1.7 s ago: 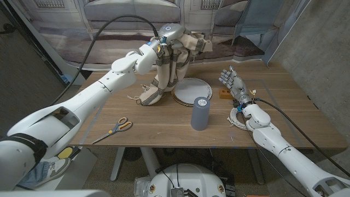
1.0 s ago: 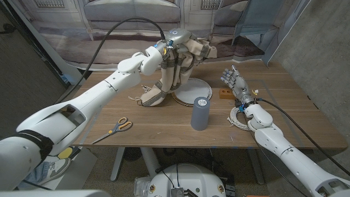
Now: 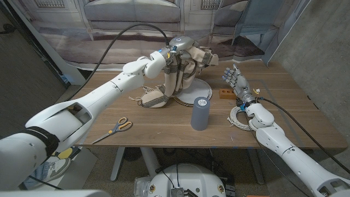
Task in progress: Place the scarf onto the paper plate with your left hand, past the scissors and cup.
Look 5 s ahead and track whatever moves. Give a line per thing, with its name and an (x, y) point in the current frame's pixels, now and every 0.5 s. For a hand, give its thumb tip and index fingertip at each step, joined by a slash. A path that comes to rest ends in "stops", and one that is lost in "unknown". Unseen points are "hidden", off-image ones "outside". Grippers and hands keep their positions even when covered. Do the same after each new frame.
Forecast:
beige plaid scarf: (178, 76) (178, 79) (178, 82) (178, 84) (178, 86) (178, 88) (178, 90) (178, 91) stops
left robot hand: (195, 61)/(196, 55) (196, 65)/(197, 59) (197, 70)/(199, 64) (197, 74)/(199, 69) (197, 77)/(198, 72) (196, 80)/(197, 74) (196, 83)/(197, 78) (196, 85)/(197, 80) (196, 86)/(197, 81) stops

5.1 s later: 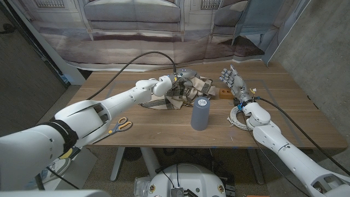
left robot hand: (196, 89)/(197, 84) (196, 90)/(197, 84) (195, 90)/(196, 85) (194, 90)/(195, 85) (194, 90)/(194, 85) (194, 90)/(194, 84) (195, 89)/(195, 83) (197, 89)/(200, 78) (199, 88)/(202, 76) (200, 86)/(203, 75) (199, 85)/(203, 73)

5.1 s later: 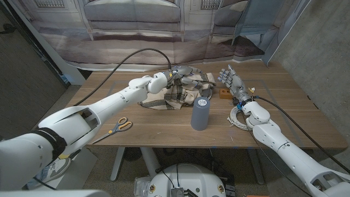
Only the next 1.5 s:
left robot hand: (199, 84)/(202, 73) (199, 82)/(201, 70) (201, 78)/(202, 66) (204, 75)/(203, 63)

